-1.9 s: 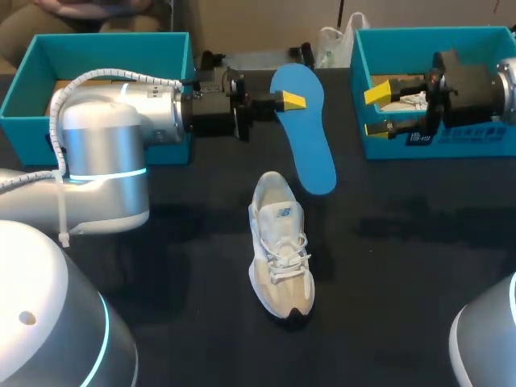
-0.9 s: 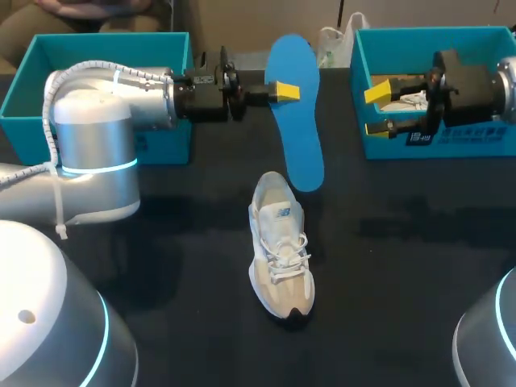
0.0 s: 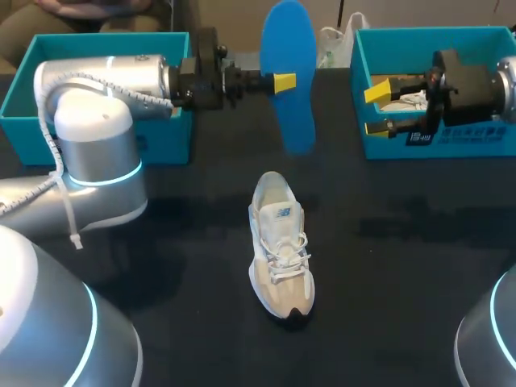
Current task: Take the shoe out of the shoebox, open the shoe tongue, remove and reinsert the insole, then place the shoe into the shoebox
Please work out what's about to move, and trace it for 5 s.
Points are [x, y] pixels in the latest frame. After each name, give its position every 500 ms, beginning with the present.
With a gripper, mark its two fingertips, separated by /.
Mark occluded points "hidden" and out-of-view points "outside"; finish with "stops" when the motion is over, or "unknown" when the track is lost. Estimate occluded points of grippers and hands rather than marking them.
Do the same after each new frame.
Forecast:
blue and black insole: [291, 74] [292, 77] [293, 80] [295, 88] [297, 93] [304, 100] [314, 105] [335, 105] [341, 106] stops
robot's left gripper: [294, 79]/[295, 80] [297, 80]/[297, 82] [298, 82]/[298, 85] [296, 88]/[297, 91] [300, 95]/[300, 97] [303, 100]/[303, 102] [316, 106]/[315, 108] [337, 106]/[337, 108] [346, 106]/[346, 108] [341, 106]/[341, 108] [341, 104]/[341, 106]
robot's right gripper: [365, 101]/[365, 129] [365, 101]/[366, 129] [365, 101]/[366, 129] [365, 101]/[365, 129] [364, 101]/[365, 129] [364, 101]/[365, 129] [350, 104]/[349, 132] [338, 105]/[337, 133] [337, 112]/[337, 129] [336, 114]/[335, 128] [333, 120]/[333, 125]

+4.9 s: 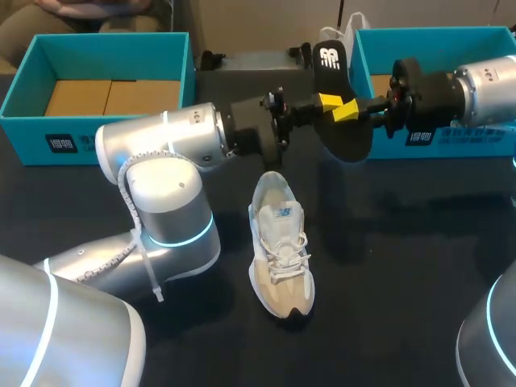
blue and black insole: [339, 104] [339, 103] [348, 95] [353, 85] [343, 70] [335, 63] [330, 60] [331, 59] [319, 65] [305, 72] [299, 80]
robot's left gripper: [342, 105]/[342, 107] [342, 105]/[341, 109] [324, 74]/[324, 104] [290, 71]/[289, 116] [271, 91]/[268, 139] [260, 113]/[253, 158] [260, 112]/[249, 157] [261, 112]/[250, 156] [247, 126]/[236, 169] [241, 150]/[234, 191] [240, 180]/[234, 219]
robot's right gripper: [333, 119]/[333, 126] [334, 121]/[334, 122] [342, 111]/[342, 112] [349, 102]/[349, 103] [337, 97]/[337, 97] [324, 89]/[324, 89] [323, 91]/[323, 90] [323, 91]/[323, 90] [316, 101]/[316, 100] [296, 112]/[296, 111] [295, 115]/[294, 114]

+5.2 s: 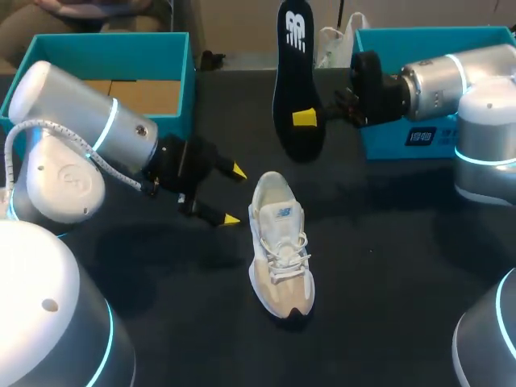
blue and black insole: [298, 84] [292, 105] [284, 120] [270, 129] [269, 133] [269, 134] [277, 139] [275, 152] [276, 161] [276, 170] [277, 179]
robot's left gripper: [242, 183]/[236, 221] [245, 188]/[241, 225] [247, 188]/[244, 224] [248, 184]/[245, 220] stops
robot's right gripper: [293, 121]/[292, 120] [286, 142]/[285, 141] [278, 153]/[277, 152] [264, 160]/[264, 159] [263, 164]/[262, 163] [263, 164]/[263, 164] [270, 171]/[270, 170] [268, 181]/[268, 180] [268, 193]/[268, 192] [270, 207]/[270, 206] [273, 211]/[272, 211]

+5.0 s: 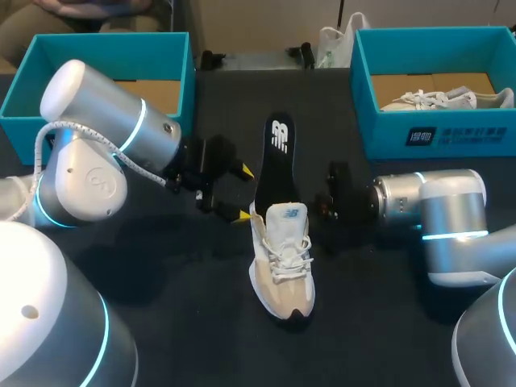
blue and black insole: [277, 179] [274, 178] [273, 178] [273, 179] [273, 182] [274, 189] [275, 195] [276, 201] [276, 206] [276, 210] [274, 215]
robot's right gripper: [273, 211]/[272, 211] [270, 207]/[270, 204] [270, 202]/[269, 199] [270, 194]/[270, 192] [270, 206]/[270, 206] [270, 220]/[270, 220] [267, 206]/[267, 204] [268, 210]/[268, 210] [268, 221]/[267, 221] [269, 209]/[269, 208] [268, 213]/[268, 213]

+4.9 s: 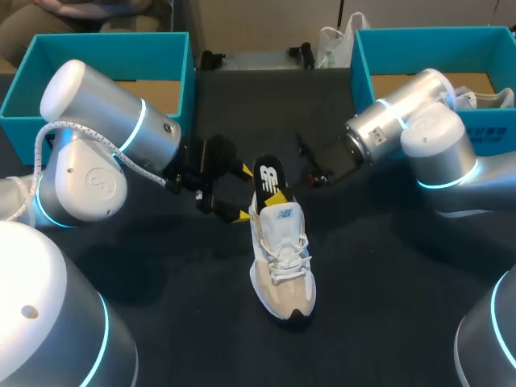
blue and black insole: [274, 212] [274, 226] [275, 226] [275, 225] [275, 236] [276, 237] [278, 239] stops
robot's left gripper: [249, 182]/[248, 217] [249, 182]/[248, 217] [249, 182]/[248, 217] [249, 182]/[248, 217] [249, 182]/[248, 217] [249, 182]/[248, 217] [249, 182]/[248, 217] [249, 182]/[248, 217] [249, 182]/[248, 217] [249, 182]/[248, 217] [238, 164]/[235, 201]
robot's right gripper: [268, 208]/[268, 207] [267, 226]/[267, 226] [268, 212]/[268, 211] [267, 207]/[267, 207] [265, 224]/[265, 224] [264, 219]/[264, 219] [261, 209]/[262, 208] [259, 195]/[260, 192] [259, 172]/[259, 169] [284, 148]/[286, 145] [309, 143]/[309, 143]

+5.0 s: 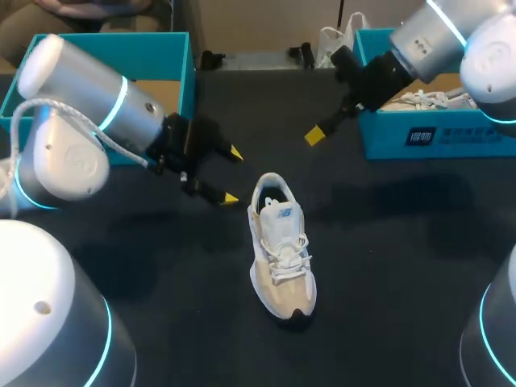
robot's left gripper: [238, 164]/[235, 201] [207, 136]/[199, 172] [180, 102]/[169, 140] [151, 68]/[141, 108] stops
robot's right gripper: [309, 143]/[309, 143] [298, 149]/[298, 149] [297, 150]/[297, 150] [300, 158]/[300, 158] [283, 172]/[283, 172] [271, 191]/[271, 191] [277, 211]/[277, 211] [280, 226]/[280, 226] [278, 223]/[278, 223] [274, 222]/[274, 222] [272, 208]/[272, 208]

